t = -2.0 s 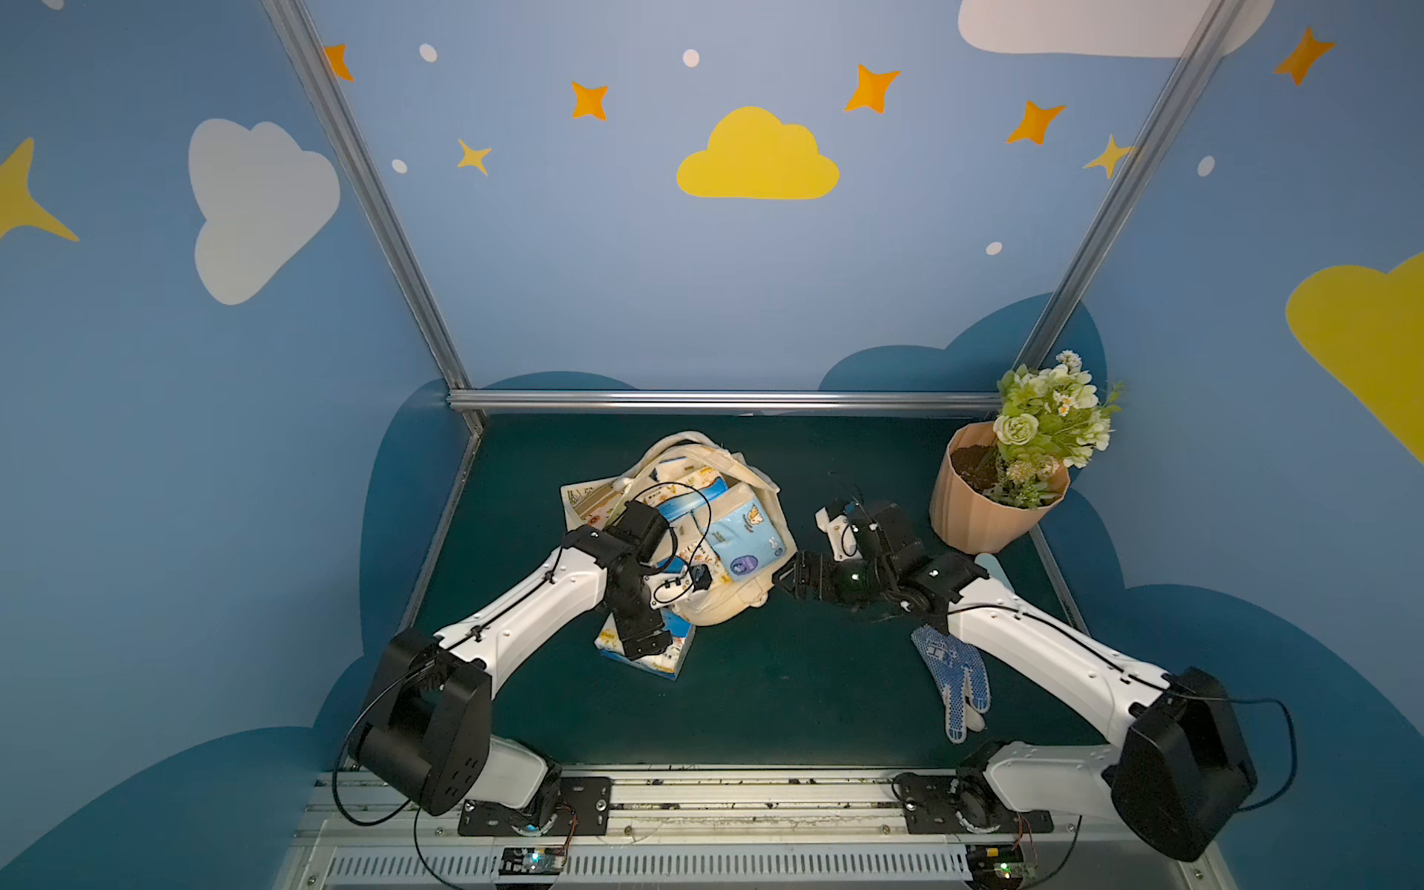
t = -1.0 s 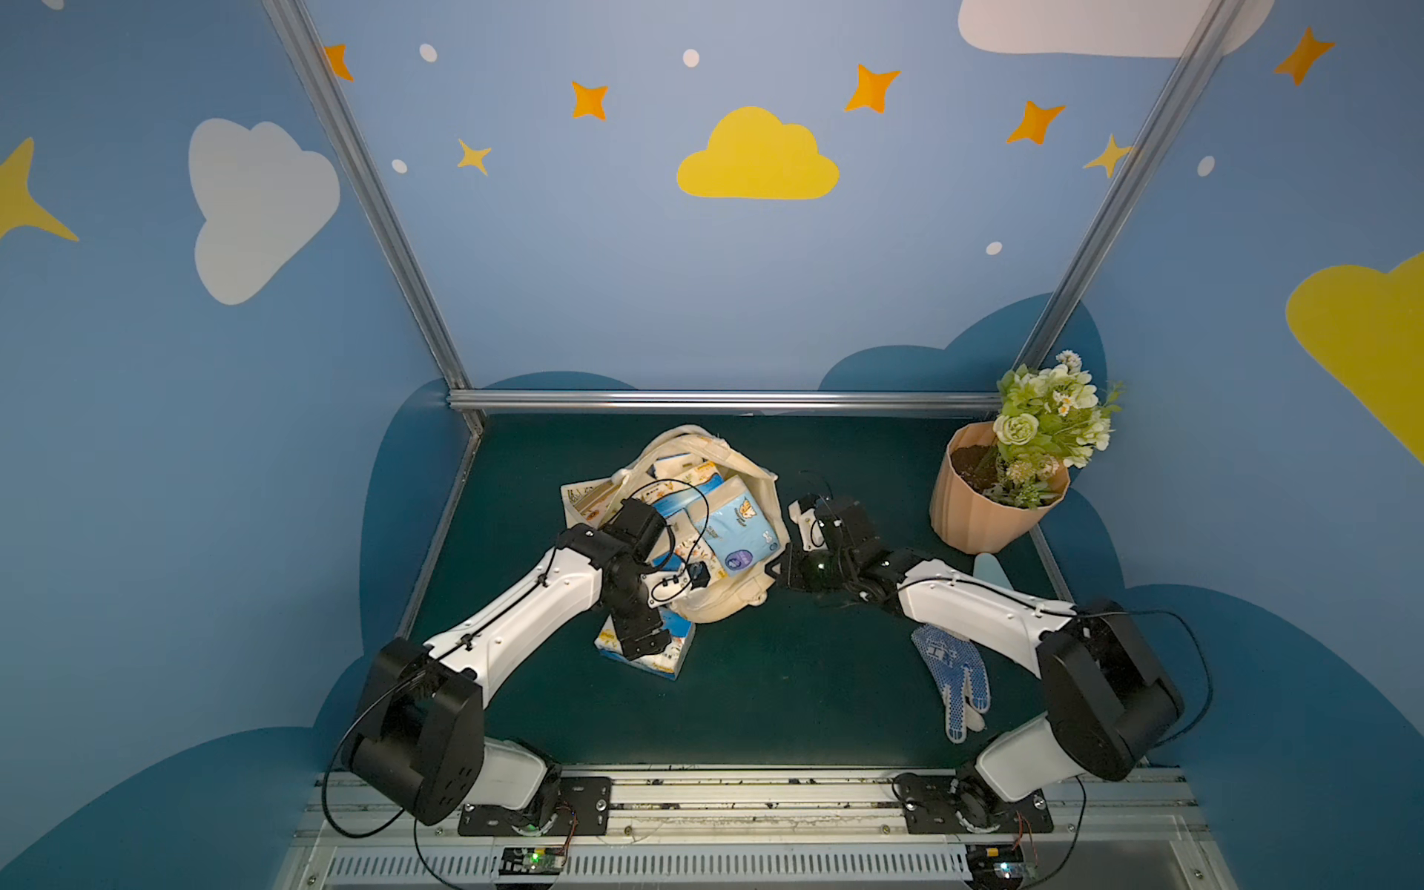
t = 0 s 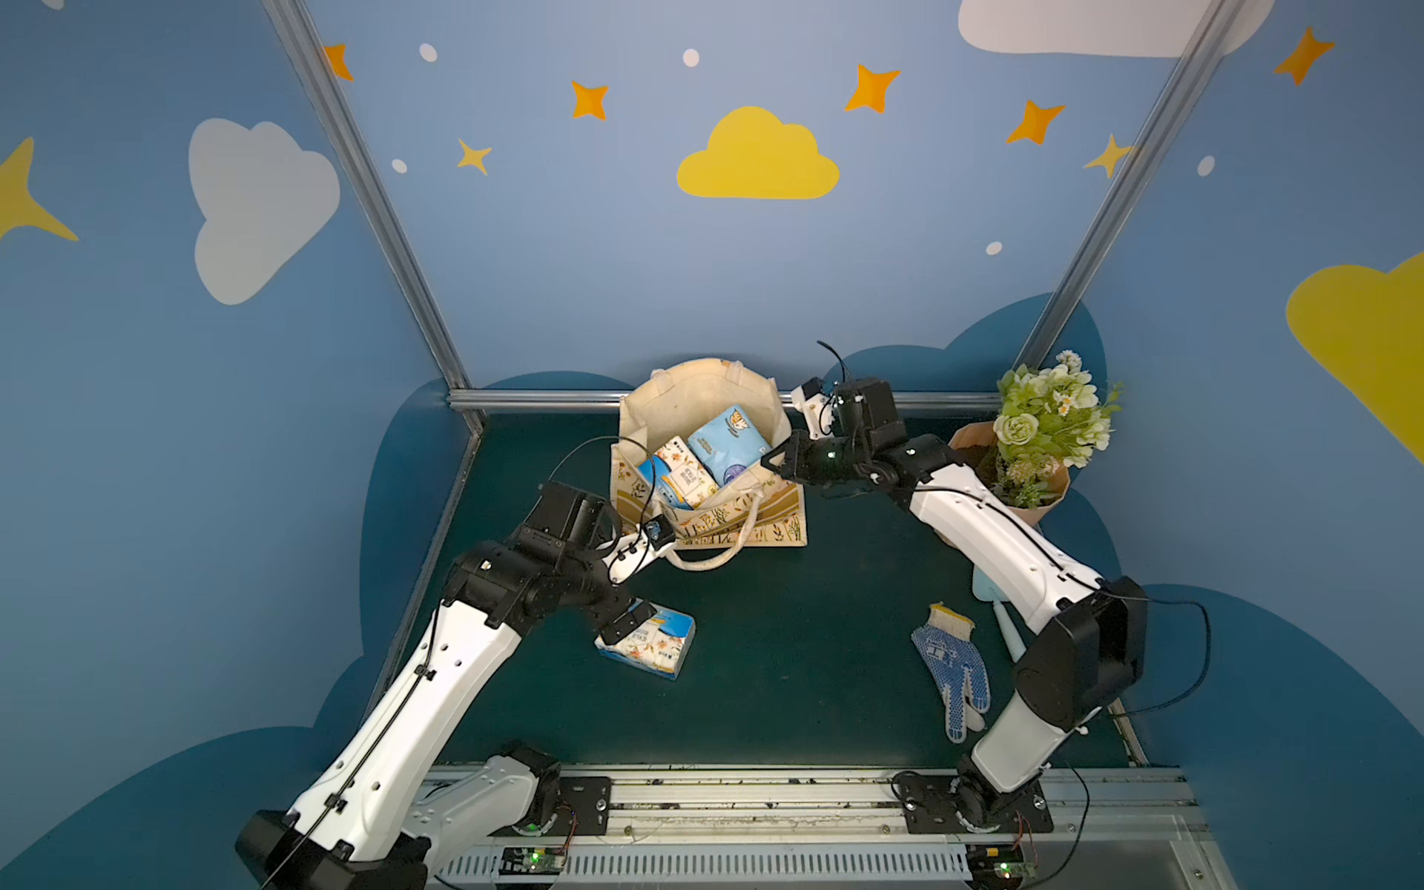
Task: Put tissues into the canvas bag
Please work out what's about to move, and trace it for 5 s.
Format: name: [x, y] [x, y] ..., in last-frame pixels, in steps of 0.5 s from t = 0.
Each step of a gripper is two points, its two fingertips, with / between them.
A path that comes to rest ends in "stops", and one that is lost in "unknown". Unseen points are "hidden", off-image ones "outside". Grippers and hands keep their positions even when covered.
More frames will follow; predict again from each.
beige canvas bag: [710, 458] [731, 467] [753, 473] stops
light blue tissue pack: [728, 445] [759, 460] [777, 463] [782, 482] stops
blue and white patterned tissue pack: [679, 474] [711, 488] [728, 490] [733, 508] [734, 515] stops
robot's left gripper: [619, 555]/[651, 612] [618, 559]/[651, 614] [618, 567]/[650, 621] [620, 565]/[651, 619] [598, 579]/[620, 636] [618, 595]/[626, 653] [647, 582]/[641, 634] [657, 596]/[643, 647] [651, 623]/[632, 674] [645, 632]/[637, 663] [633, 610]/[630, 645]
robot's right gripper: [762, 460]/[763, 461] [799, 476]/[800, 476] [806, 476]/[814, 478] [810, 485]/[841, 491] [829, 500]/[867, 508] [836, 507]/[876, 516] [864, 524]/[905, 537] [866, 533]/[908, 549] stops

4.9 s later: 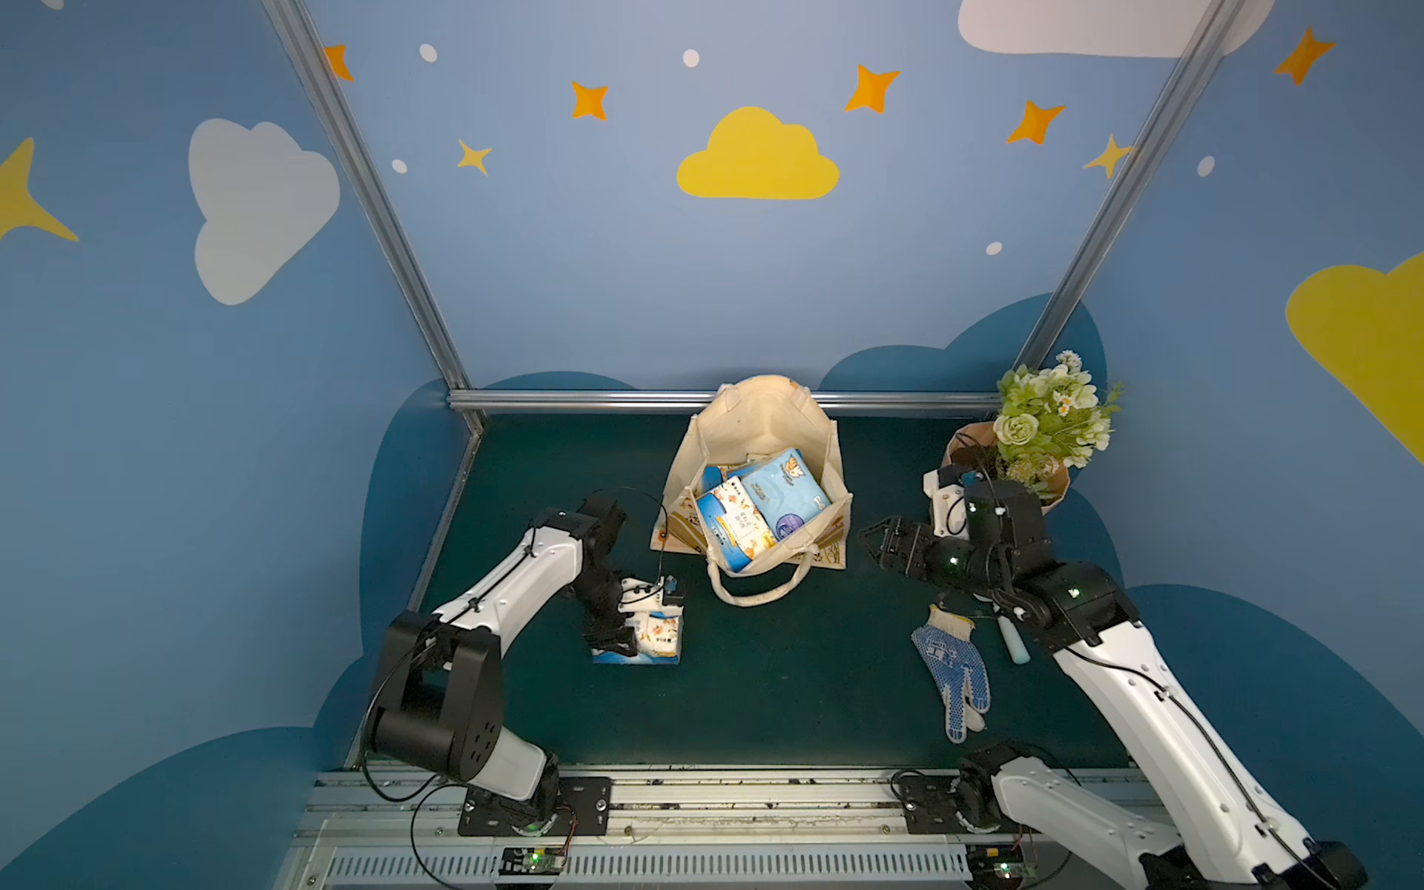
blue and white patterned tissue pack: [636, 634] [655, 580] [711, 470] [777, 412] [773, 446] [745, 439] [743, 440] [743, 436] [743, 430] stops
light blue tissue pack: [783, 492] [783, 492] [783, 493] [786, 505] [788, 516] [781, 487] [779, 485] [778, 479] [777, 473] [773, 457] [774, 461]
blue and white patterned tissue pack: [734, 521] [734, 522] [736, 524] [738, 534] [739, 545] [735, 514] [734, 512] [733, 506] [732, 500] [728, 482] [729, 485]
robot's left gripper: [637, 619]/[633, 653] [633, 577]/[636, 614] [704, 457]/[720, 492] [751, 358]/[775, 387] [750, 441]/[768, 470] [719, 409]/[745, 450] [717, 409]/[743, 452] [719, 396]/[747, 441] [712, 380]/[746, 428] [643, 356]/[695, 397] [623, 409]/[673, 442]
robot's right gripper: [860, 536]/[902, 550] [853, 536]/[894, 548] [859, 544]/[899, 555] [856, 552]/[895, 565] [853, 554]/[892, 566] [844, 537]/[883, 552] [802, 511]/[842, 526] [804, 502]/[825, 509] [817, 490]/[819, 490] [814, 457]/[815, 457] [813, 451]/[833, 459]

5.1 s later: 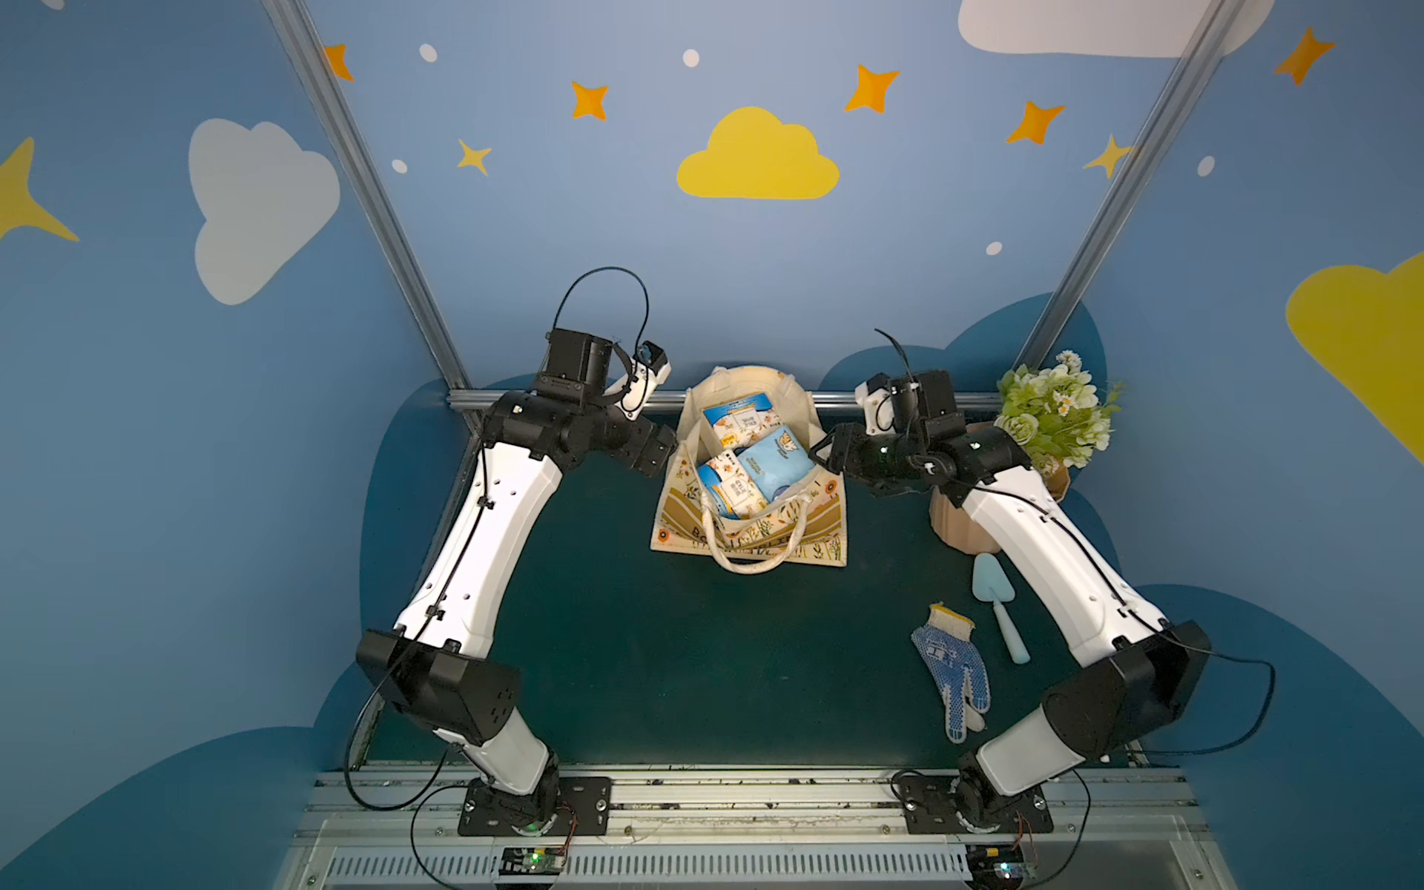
robot's left gripper: [621, 412]/[672, 444] [616, 411]/[667, 440] [614, 412]/[665, 440] [554, 475]/[609, 480] [538, 501]/[590, 491] [543, 537]/[593, 527] stops
robot's right gripper: [810, 454]/[834, 464] [807, 464]/[842, 479] [817, 473]/[856, 488] [864, 470]/[916, 477] [883, 501]/[938, 504] [894, 501]/[949, 504] [915, 508]/[972, 514] [926, 525]/[984, 531] [936, 530]/[993, 540] [919, 546]/[971, 554] [901, 535]/[950, 537]

